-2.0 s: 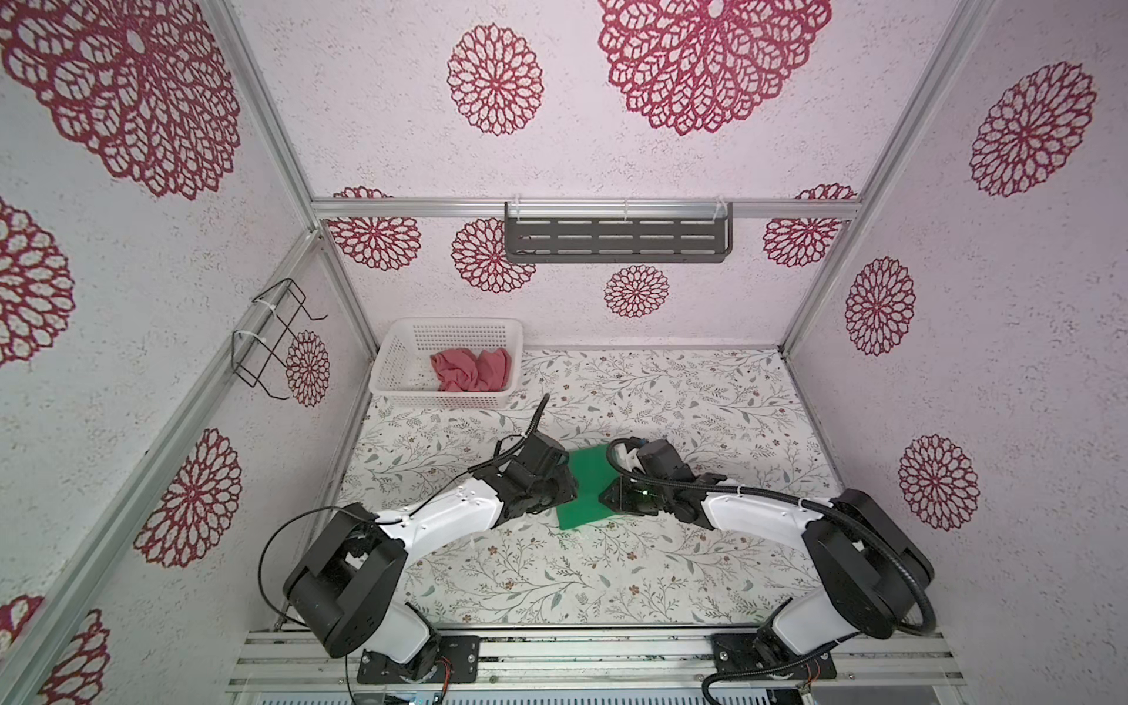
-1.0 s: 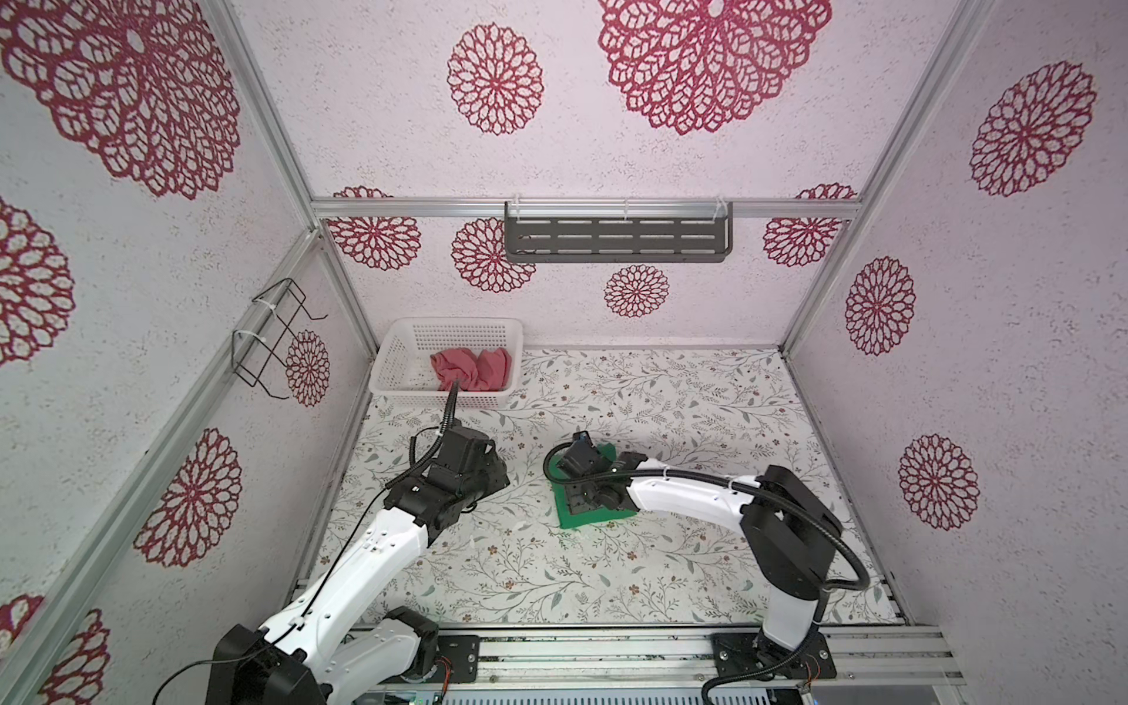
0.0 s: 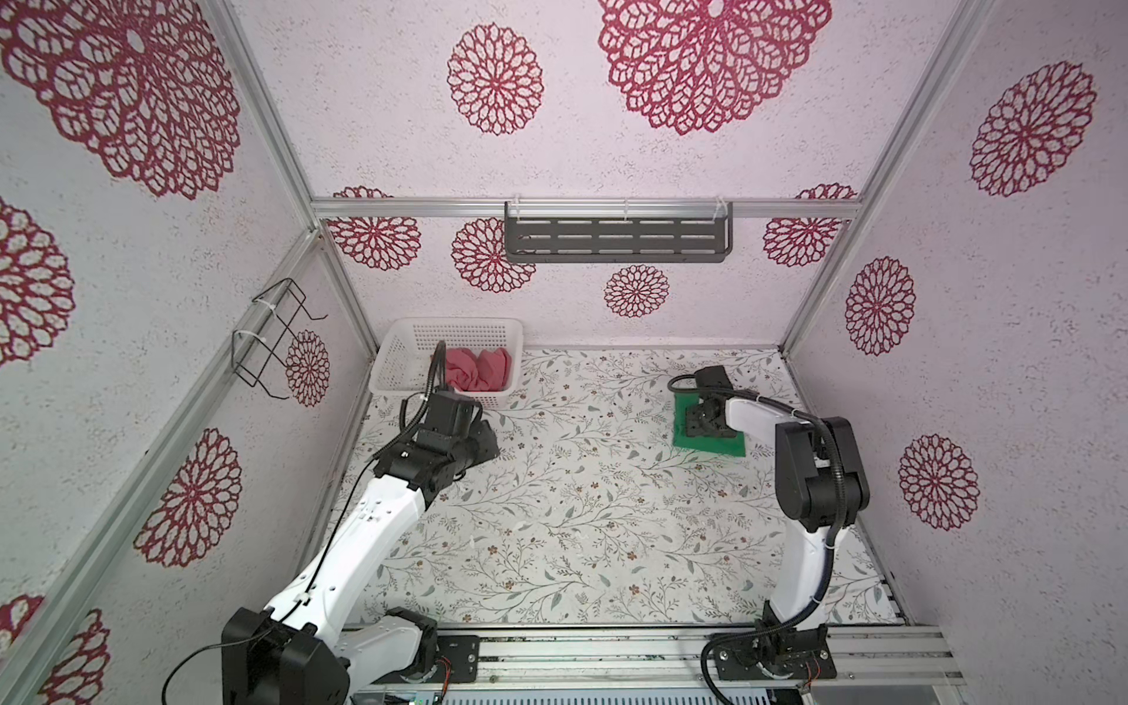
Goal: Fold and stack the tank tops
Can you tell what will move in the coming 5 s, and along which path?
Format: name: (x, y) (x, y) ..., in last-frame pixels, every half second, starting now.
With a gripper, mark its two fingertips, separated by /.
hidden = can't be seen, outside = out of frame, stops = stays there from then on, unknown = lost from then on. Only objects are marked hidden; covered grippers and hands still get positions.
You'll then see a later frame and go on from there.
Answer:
green folded tank top: (708, 423) (731, 398) stops
pinkish-red tank top: (471, 368) (471, 368) (471, 368) (471, 368) (523, 389) (576, 409) (588, 452) (582, 474) (582, 474) (586, 473) (597, 478)
robot's left gripper: (470, 446)/(493, 437) (468, 414)/(491, 407) (438, 381)/(474, 370) (442, 374)/(469, 365) (456, 342)/(457, 342) (524, 293)/(525, 293) (554, 404)/(577, 402) (517, 418)/(538, 415) (504, 456)/(520, 450) (503, 474)/(519, 468) (541, 470)/(555, 467)
robot's right gripper: (694, 422)/(720, 423) (719, 400)/(743, 395) (736, 374)/(779, 372) (670, 440)/(709, 440) (685, 448)/(725, 452) (685, 444)/(720, 449) (695, 460)/(731, 468) (648, 506)/(664, 507) (614, 533)/(629, 539) (658, 525)/(658, 525) (665, 529)/(671, 531)

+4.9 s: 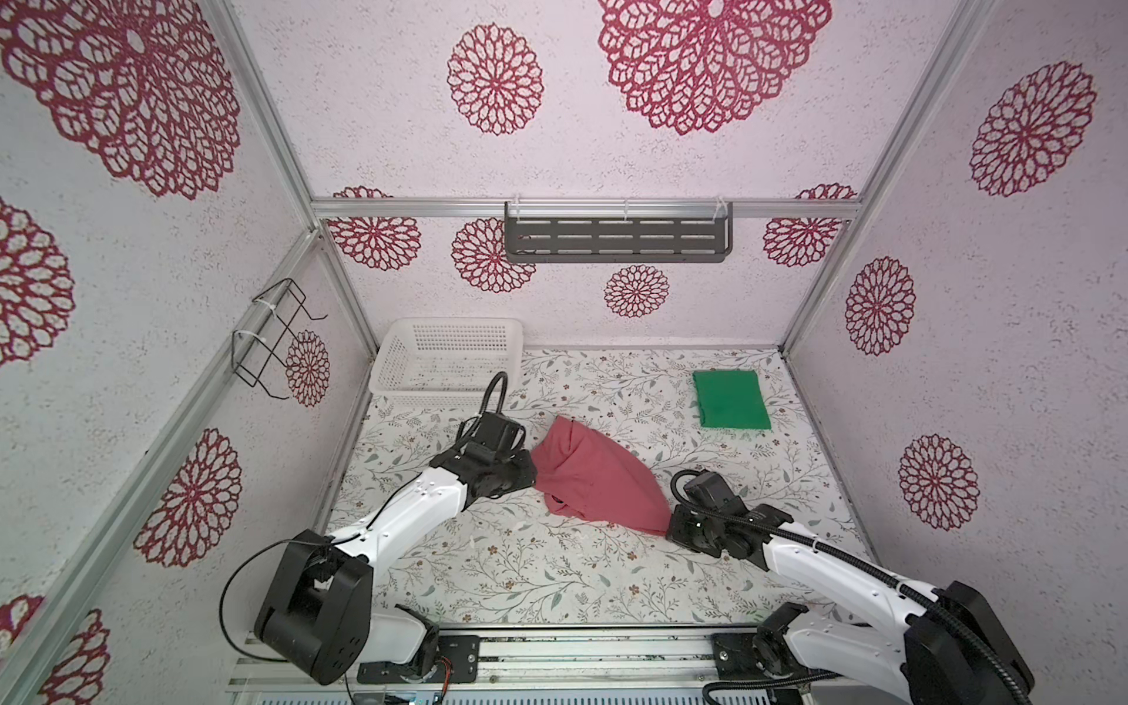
robot's left gripper: (522, 477)/(536, 473) (573, 493)/(589, 495) (575, 504)/(589, 506) (583, 509)/(583, 509) (573, 506)/(589, 508) (581, 508)/(581, 508) (602, 453)/(603, 453) (571, 447)/(572, 447) (584, 492)/(592, 491) (579, 490)/(586, 490) (578, 478)/(578, 478)
robot's right gripper: (670, 528)/(670, 528) (671, 525)/(693, 534) (676, 529)/(698, 538) (676, 529)/(697, 537) (676, 527)/(697, 535) (676, 526)/(697, 535) (670, 524)/(691, 531) (672, 505)/(692, 512) (658, 517)/(678, 525) stops

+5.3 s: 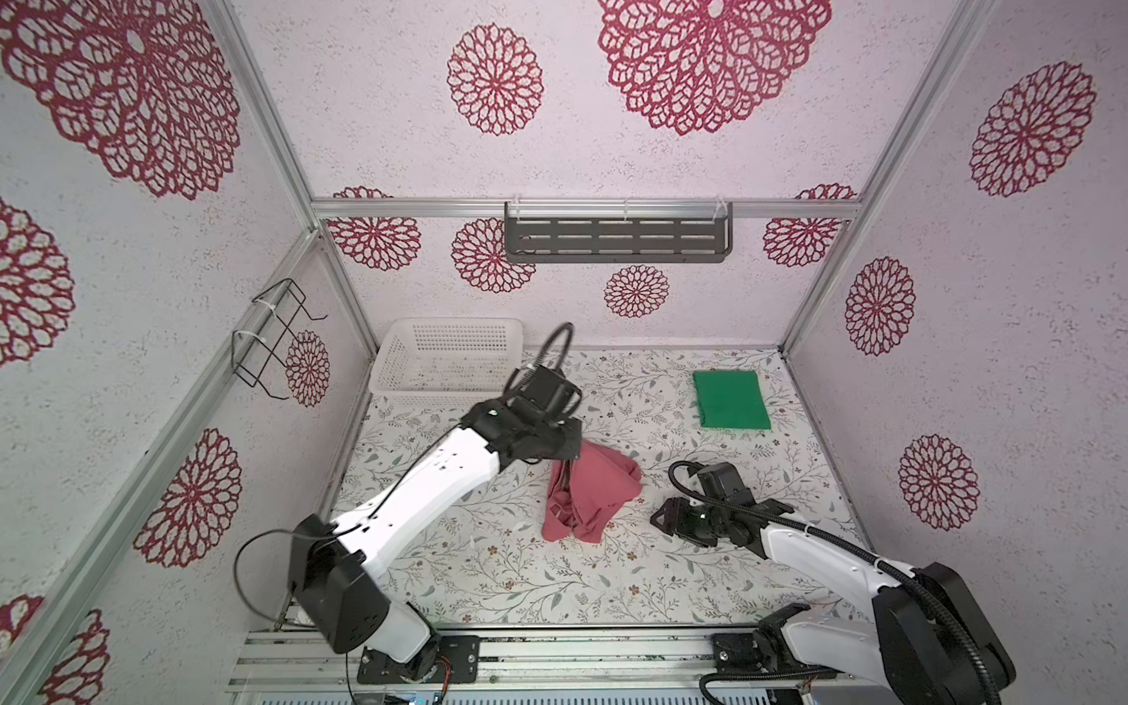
pinkish-red tank top: (589, 488) (538, 490) (558, 482) (578, 474) (593, 468) stops
robot's left gripper: (569, 441)/(570, 441) (488, 478)/(488, 478) (488, 447)/(488, 446) (545, 454)/(546, 453) (527, 501)/(527, 501) (528, 493)/(529, 492) (521, 497)/(524, 495) (509, 508)/(526, 497) (522, 527)/(540, 524) (562, 548)/(581, 550) (559, 555)/(565, 557)
robot's right gripper: (652, 518)/(670, 525) (593, 507)/(610, 510) (596, 483)/(596, 483) (643, 378)/(647, 376) (635, 439)/(654, 436) (582, 529)/(598, 528) (572, 541)/(574, 541) (596, 498)/(596, 498) (613, 463)/(614, 463) (616, 451)/(616, 451) (626, 443)/(627, 443)

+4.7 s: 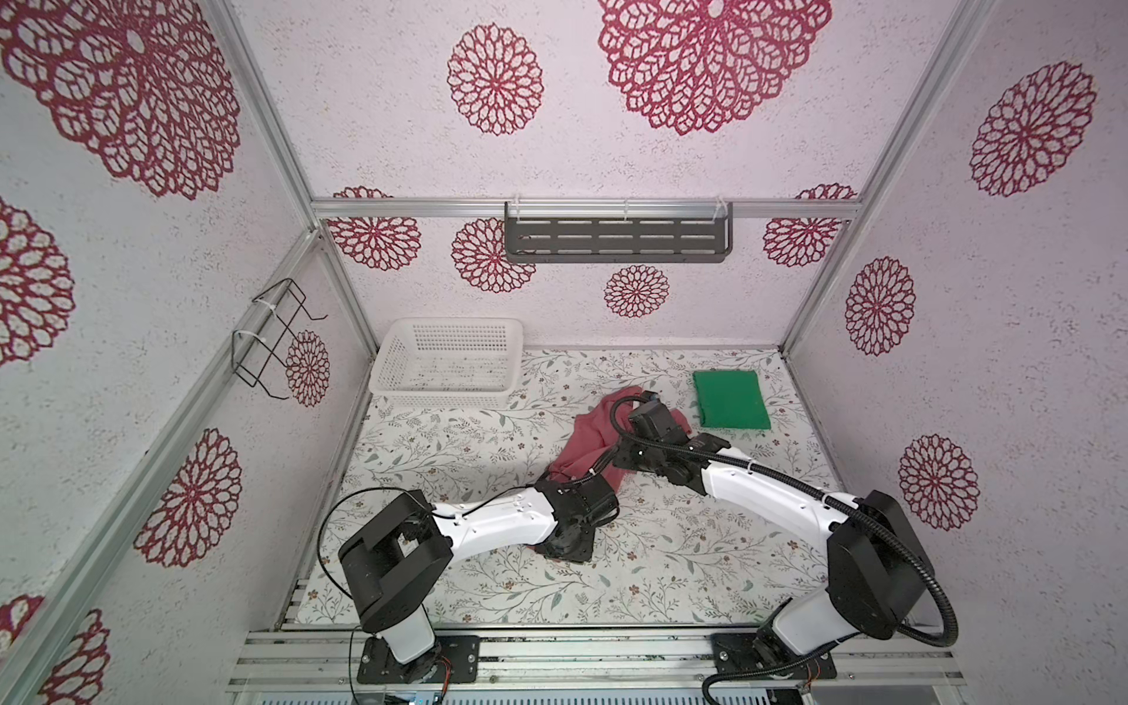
robot's left gripper: (563, 551)/(577, 553) (554, 523)/(572, 524) (562, 503)/(578, 504) (572, 511)/(579, 511) (566, 508)/(580, 508) (576, 508)/(578, 508) (579, 495)/(579, 495) (537, 476)/(537, 476) stops
robot's right gripper: (622, 447)/(622, 447) (623, 446)/(624, 446) (620, 448)/(622, 449) (619, 447)/(621, 447) (619, 447)/(621, 447) (619, 450)/(621, 450) (615, 461)/(623, 461) (613, 471)/(627, 471) (567, 503)/(574, 501) (550, 504)/(558, 502) (550, 487)/(552, 486)

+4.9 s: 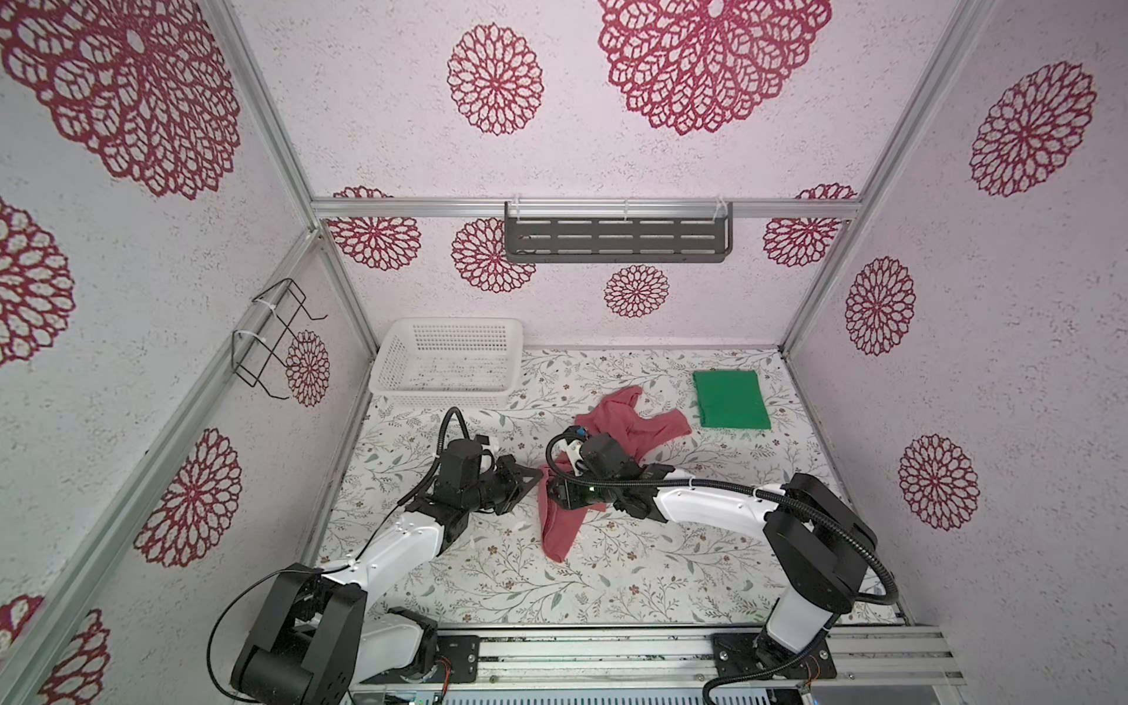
pinkish-red tank top: (599, 462) (593, 473) (586, 484) (580, 495) (580, 500) (580, 501) (580, 501) (580, 501) (585, 440) (574, 374) (578, 390)
robot's left gripper: (541, 475)/(541, 475) (539, 479)/(539, 479) (495, 483)/(495, 483) (477, 532)/(477, 532) (485, 544)/(485, 544) (485, 549)/(486, 547) (474, 560)/(497, 539) (487, 549)/(494, 543) (494, 431)/(494, 431) (449, 281)/(450, 281) (467, 308)/(467, 308)
robot's right gripper: (546, 489)/(557, 487) (564, 497)/(564, 497) (642, 534)/(642, 534) (673, 569)/(686, 571) (659, 542)/(668, 544) (657, 581)/(671, 582) (662, 582)/(662, 582) (662, 581)/(662, 581) (667, 439)/(667, 439) (726, 298)/(726, 298) (705, 318)/(705, 318)

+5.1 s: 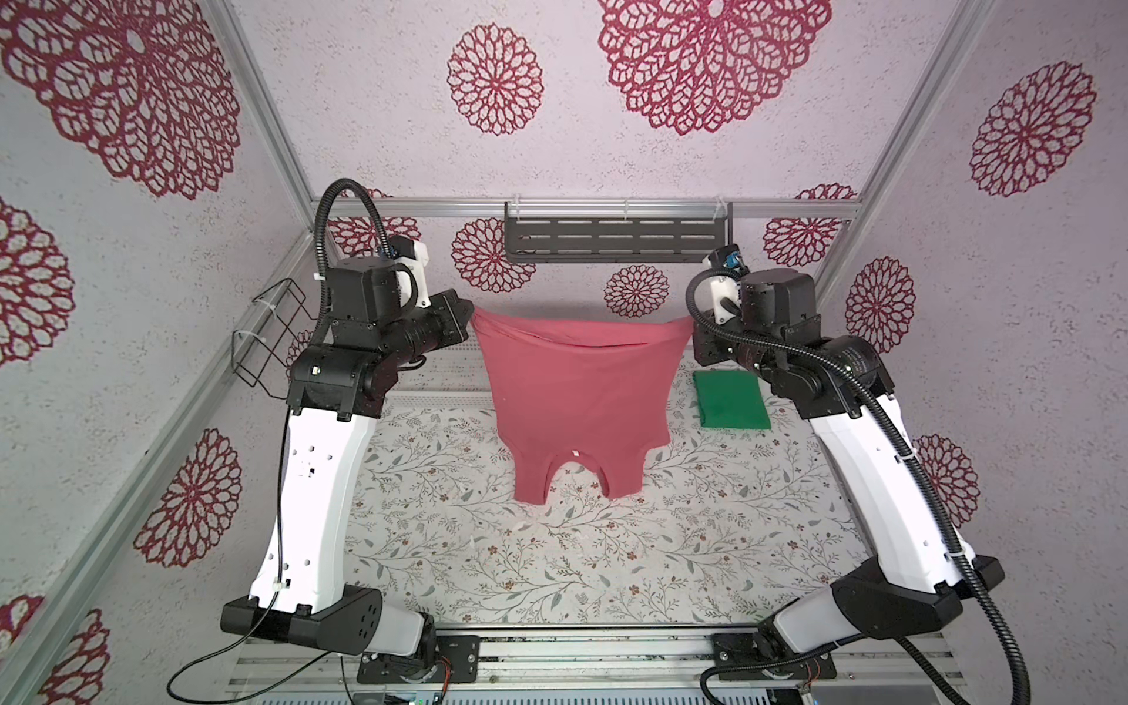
pinkish-red tank top: (580, 397) (592, 344) (610, 305) (612, 416) (612, 467) (613, 479) (613, 479) (613, 489) (608, 483) stops
robot's left gripper: (470, 306)/(470, 306) (490, 248)/(490, 248) (501, 263)/(501, 263) (523, 470)/(523, 470) (518, 531)/(518, 531) (493, 517)/(521, 509) (558, 446)/(574, 445) (548, 494)/(556, 492) (522, 513)/(540, 504) (541, 479)/(556, 475) (534, 508)/(548, 505)
robot's right gripper: (706, 318)/(707, 318) (713, 267)/(713, 267) (731, 277)/(731, 277) (711, 449)/(711, 449) (716, 521)/(716, 521) (723, 498)/(746, 508) (657, 515)/(671, 518) (662, 484)/(675, 487) (649, 420)/(668, 416) (700, 490)/(711, 491) (687, 500)/(693, 501)

